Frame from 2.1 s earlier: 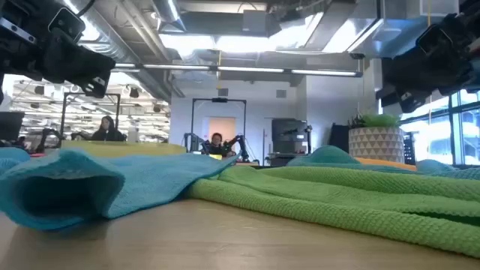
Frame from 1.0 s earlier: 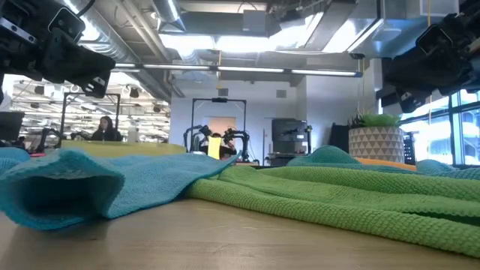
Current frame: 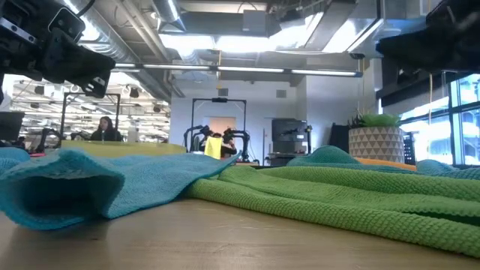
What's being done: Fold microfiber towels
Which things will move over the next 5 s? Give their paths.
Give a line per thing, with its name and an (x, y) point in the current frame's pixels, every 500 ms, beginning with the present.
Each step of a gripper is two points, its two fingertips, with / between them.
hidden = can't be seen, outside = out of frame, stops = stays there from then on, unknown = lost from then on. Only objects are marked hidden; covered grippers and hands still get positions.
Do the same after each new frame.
light blue microfiber towel: (105, 184) (105, 184) (105, 184) (105, 184) (105, 184) (105, 184) (105, 184) (104, 184) (113, 183) (145, 181) (187, 174)
robot's left gripper: (113, 65)/(112, 64) (133, 14)/(132, 13) outside outside outside outside outside outside outside outside outside
robot's right gripper: (376, 43)/(373, 46) (363, 9)/(362, 14) outside outside (241, 25)/(245, 36) (225, 107)/(241, 132) (220, 147)/(239, 169) (224, 155)/(236, 169) (217, 129)/(217, 130) (286, 97)/(286, 98) (336, 63)/(336, 64)

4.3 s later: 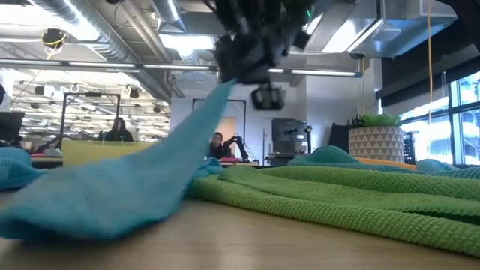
light blue microfiber towel: (129, 184) (170, 177) (212, 170) (246, 165) (256, 167) (265, 161) (264, 129) (263, 110) (251, 79) (235, 87) (209, 114)
robot's left gripper: outside outside outside outside (240, 7)/(239, 4) (276, 15)/(269, 2) outside outside outside outside outside
robot's right gripper: (228, 83)/(228, 84) (341, 82)/(341, 83) (302, 72)/(302, 73) (356, 123)/(356, 123) (381, 144)/(381, 145) (366, 117)/(367, 118) (297, 13)/(297, 14) outside outside outside (235, 22)/(235, 22)

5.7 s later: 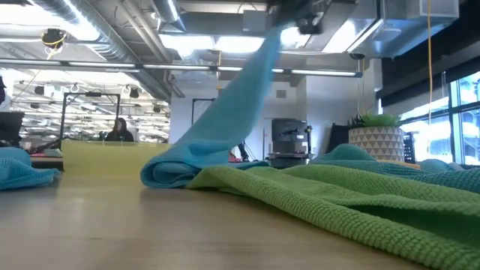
light blue microfiber towel: (215, 130) (229, 91) (191, 167) (191, 167) (191, 167) (191, 167) (189, 168) (189, 168) (189, 169) (184, 158) (179, 144)
robot's left gripper: outside outside outside outside (223, 51)/(216, 44) (237, 138)/(231, 135) (220, 170)/(214, 169) (223, 174)/(220, 174) (216, 176)/(215, 176) (218, 119)/(218, 119) (200, 90)/(200, 90)
robot's right gripper: (281, 26)/(282, 26) outside (211, 137)/(217, 142) (225, 115)/(232, 123) (263, 95)/(264, 101) (274, 90)/(275, 96) (274, 90)/(275, 96) (272, 89)/(273, 96) (270, 89)/(271, 95) (276, 123)/(273, 128) (260, 139)/(253, 140)

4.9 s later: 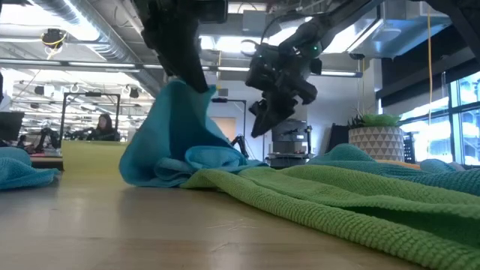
light blue microfiber towel: (179, 146) (179, 136) (186, 126) (183, 124) (182, 111) (173, 100) (166, 92) (167, 92) (172, 96) (156, 103) (153, 104)
robot's left gripper: (203, 91)/(203, 91) (196, 64)/(196, 64) (195, 50)/(195, 50) (196, 28)/(196, 28) (186, 12)/(186, 12) outside outside outside outside stops
robot's right gripper: (258, 134)/(253, 136) (255, 139)/(248, 140) (216, 73)/(211, 83) (194, 50)/(194, 61) (192, 31)/(192, 47) outside/(188, 16) (181, 22)/(183, 38) (176, 20)/(178, 37) (190, 85)/(194, 94) (187, 90)/(192, 101) (183, 91)/(188, 99)

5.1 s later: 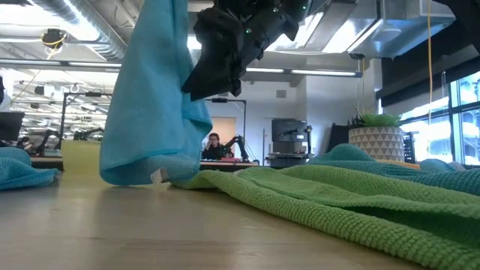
light blue microfiber towel: (154, 104) (153, 104) (153, 104) (153, 104) (154, 104) (149, 105) (158, 100) (202, 73) (237, 50) (239, 47) (220, 83)
robot's right gripper: (184, 92)/(188, 99) (181, 102)/(182, 105) (189, 110)/(189, 111) (199, 104)/(199, 105) (197, 94)/(197, 96) (197, 93)/(197, 96) (237, 99)/(236, 99) outside outside outside outside

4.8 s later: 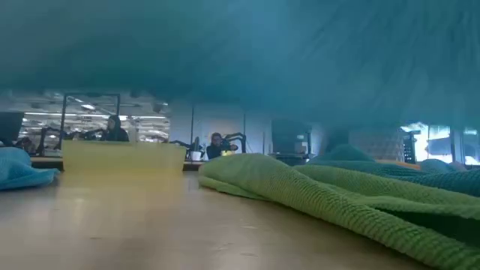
light blue microfiber towel: (240, 45) (191, 139) (192, 154) (193, 160) (193, 165) (189, 162) (185, 171) (181, 189) (183, 197) stops
robot's left gripper: outside (146, 14)/(146, 14) (138, 71)/(138, 71) (150, 94)/(150, 94) (152, 86)/(152, 86) (129, 67)/(129, 67) (69, 79)/(69, 79) (39, 103)/(32, 99) (5, 69)/outside (56, 52)/(50, 37) (100, 73)/(96, 60)
robot's right gripper: outside (308, 36)/(308, 36) (280, 63)/(280, 63) (280, 94)/(280, 94) (282, 69)/(282, 69) (269, 66)/(269, 67) (265, 55)/(265, 55) (269, 80)/(267, 94) (309, 106)/(308, 116) (283, 108)/(296, 127) (273, 125)/(285, 143)

